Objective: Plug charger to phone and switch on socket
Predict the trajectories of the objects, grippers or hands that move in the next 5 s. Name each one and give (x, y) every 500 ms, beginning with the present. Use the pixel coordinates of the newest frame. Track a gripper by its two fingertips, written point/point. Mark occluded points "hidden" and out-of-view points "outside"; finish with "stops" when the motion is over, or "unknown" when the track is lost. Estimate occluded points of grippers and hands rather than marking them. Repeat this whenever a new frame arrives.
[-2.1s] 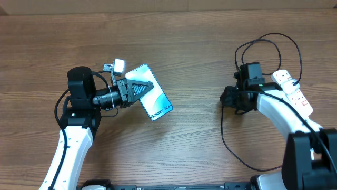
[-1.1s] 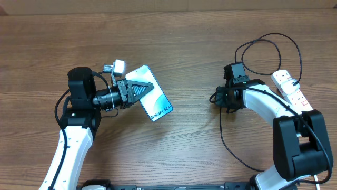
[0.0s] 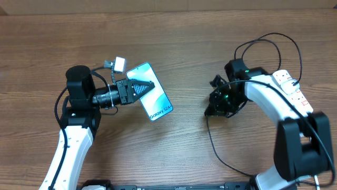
Galaxy S24+ smartphone: (150, 91) (150, 89) (153, 90) (160, 97) (161, 96) (162, 93) (162, 91) (161, 91) (156, 91) (147, 90) (147, 91)
black charger cable plug: (206, 112) (197, 126) (185, 134) (176, 130) (176, 130) (175, 129) (175, 126) (178, 123) (187, 117) (200, 109) (202, 107)
robot's left gripper: (152, 86)/(152, 86) (154, 84)/(154, 84) (158, 86)/(158, 86) (165, 95)/(165, 95) (166, 92)/(166, 92) (167, 89)/(167, 89) (168, 88)/(168, 88) (168, 87)/(168, 87) (157, 86)/(157, 86) (152, 86)/(152, 86) (152, 87)/(152, 87)
robot's right gripper: (208, 114)/(208, 114) (204, 123)/(204, 123) (184, 135)/(184, 135) (177, 131)/(177, 131) (177, 131)/(177, 131) (177, 131)/(177, 131) (176, 129)/(176, 129) (175, 126)/(175, 126) (194, 112)/(194, 112) (199, 107)/(200, 107) (189, 107)/(206, 104)

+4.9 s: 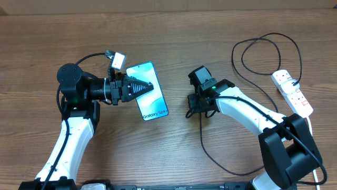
black charger cable plug: (201, 107) (205, 107) (205, 107) (205, 107) (202, 107) (193, 109) (180, 113) (174, 114) (168, 116) (163, 118) (161, 120)
robot's left gripper: (152, 87)/(152, 87) (152, 87)/(152, 87) (152, 87)/(152, 87) (152, 87)/(152, 87) (152, 87)/(152, 87) (152, 87)/(152, 87) (151, 81)/(151, 81) (150, 76)/(150, 76) (152, 78)/(152, 78) stops
robot's right gripper: (193, 106)/(203, 104) (189, 105)/(213, 103) (198, 106)/(211, 107) (199, 107)/(209, 108) (204, 108)/(204, 108) (190, 106)/(190, 106) (180, 123)/(180, 123) (171, 125)/(171, 125) (169, 124)/(169, 124) (165, 124)/(165, 124) (165, 126)/(165, 126)

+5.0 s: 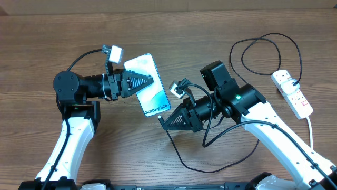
Galaxy S24+ smartphone: (147, 85) (147, 86) (147, 86) (147, 86) (147, 86) (147, 86) (147, 85) (147, 85) (149, 85) (154, 92) (151, 87)
robot's left gripper: (152, 81)/(152, 81) (152, 82)/(152, 82) (152, 82)/(152, 82) (152, 82)/(152, 82) (152, 82)/(152, 82) (152, 82)/(152, 82) (152, 82)/(152, 82) (152, 81)/(152, 81) (155, 83)/(155, 83) (160, 89)/(160, 89) (155, 82)/(155, 82)
robot's right gripper: (165, 126)/(165, 126) (165, 126)/(165, 126) (165, 126)/(165, 126) (165, 127)/(165, 127) (165, 126)/(165, 126) (165, 126)/(165, 126) (164, 125)/(164, 125) (163, 122)/(163, 122) (161, 121)/(161, 121) (162, 124)/(162, 122) (182, 112)/(187, 107)

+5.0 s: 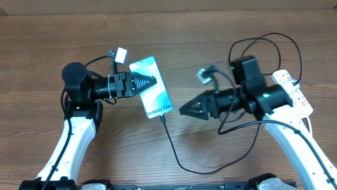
robot's left gripper: (155, 82)/(155, 82) (155, 79)/(155, 79) (154, 79)/(155, 79) (154, 79)/(154, 79) (155, 80)/(155, 80) (154, 79)/(154, 79) (154, 78)/(154, 78) (155, 81)/(155, 81) (158, 82)/(158, 82) (158, 84)/(158, 84) (162, 85)/(162, 85)
robot's right gripper: (182, 112)/(187, 107) (172, 135)/(182, 122) (162, 129)/(178, 117) (160, 122)/(167, 118) (165, 121)/(177, 115) (165, 126)/(176, 120) (167, 120)/(170, 119) (167, 121)/(167, 121) stops

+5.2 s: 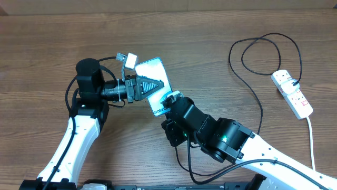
Galaxy S24+ smartphone: (154, 87) (162, 96) (166, 103) (164, 109) (163, 111) stops
black charger cable plug: (167, 116) (173, 124) (171, 129) (163, 134) stops
robot's left gripper: (163, 85)/(163, 85) (164, 94)/(164, 94) (172, 102)/(172, 102) (167, 105)/(167, 105) (164, 109)/(164, 109) (161, 108)/(165, 107) (158, 107)/(167, 105) (149, 103)/(164, 100) (129, 85)/(153, 83) (93, 79)/(127, 78) (49, 125)/(91, 120)
robot's right gripper: (165, 124)/(169, 122) (167, 122)/(193, 107) (200, 120)/(231, 109) (201, 120)/(232, 110) (200, 120)/(231, 110) (193, 116)/(224, 108) (198, 107)/(230, 105) (202, 94)/(233, 98) (220, 94)/(251, 105) (263, 91)/(286, 116) (273, 92)/(290, 118)

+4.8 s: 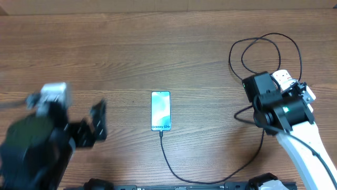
robot's left gripper: (64, 110)/(104, 107) (47, 125)/(89, 118) (47, 125)/(89, 118) (47, 125)/(89, 118) (47, 125)/(89, 118) (44, 128)/(87, 122) (30, 153)/(74, 146) (25, 162)/(70, 154) outside outside outside
robot's right gripper: (269, 94)/(288, 120) (294, 92)/(304, 108) (314, 94)/(314, 94) (303, 89)/(303, 89) (304, 87)/(304, 87) (303, 88)/(303, 88) (299, 91)/(299, 91) (295, 95)/(295, 95) (293, 97)/(293, 97) (301, 73)/(301, 73) (310, 79)/(310, 79)

